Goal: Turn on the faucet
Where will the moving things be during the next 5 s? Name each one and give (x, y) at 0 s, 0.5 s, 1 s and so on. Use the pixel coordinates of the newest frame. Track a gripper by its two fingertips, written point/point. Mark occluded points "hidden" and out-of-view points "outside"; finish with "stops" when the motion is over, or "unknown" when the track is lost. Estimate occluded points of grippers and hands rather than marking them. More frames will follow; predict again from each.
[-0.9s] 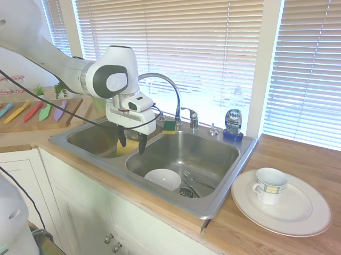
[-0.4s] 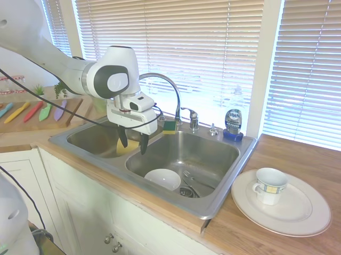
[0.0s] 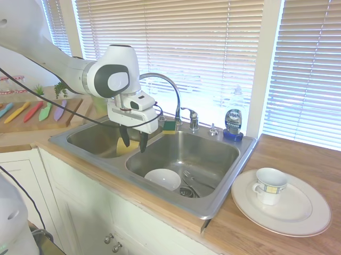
gripper: (145, 152)/(130, 146) (143, 152)/(134, 148) (146, 145)/(144, 144) (165, 131)/(165, 131) (179, 123)/(179, 123) (186, 117)/(186, 117) (187, 111)/(187, 111) (186, 104)/(186, 104) (186, 100)/(186, 100) (185, 110)/(185, 110) (170, 126)/(170, 126)

